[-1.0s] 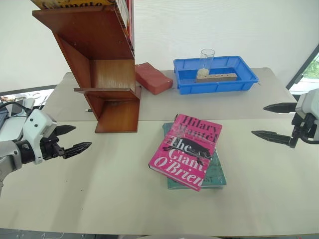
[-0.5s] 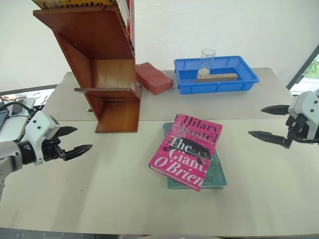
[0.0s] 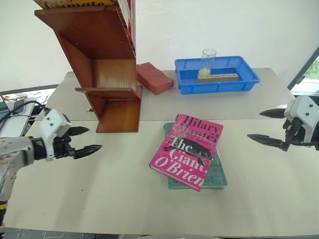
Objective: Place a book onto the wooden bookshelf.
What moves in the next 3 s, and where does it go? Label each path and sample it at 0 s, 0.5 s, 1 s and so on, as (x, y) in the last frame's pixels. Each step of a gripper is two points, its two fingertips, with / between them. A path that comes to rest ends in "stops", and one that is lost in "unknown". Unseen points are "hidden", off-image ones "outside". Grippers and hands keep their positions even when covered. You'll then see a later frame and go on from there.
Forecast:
pink hardcover book: (186, 150) (186, 150) (186, 138) (186, 122) (185, 106) (145, 80) (122, 79)
left gripper: (89, 129)/(102, 146) (145, 146)/(152, 152) (155, 140)/(159, 140) (160, 129)/(164, 129) (164, 118)/(169, 118) (135, 79)/(142, 83) (116, 75)/(123, 81)
right gripper: (259, 114)/(247, 135) (237, 145)/(235, 145) (236, 141)/(234, 142) (237, 139)/(235, 139) (239, 136)/(237, 136) (230, 95)/(228, 96) (221, 83)/(219, 85)

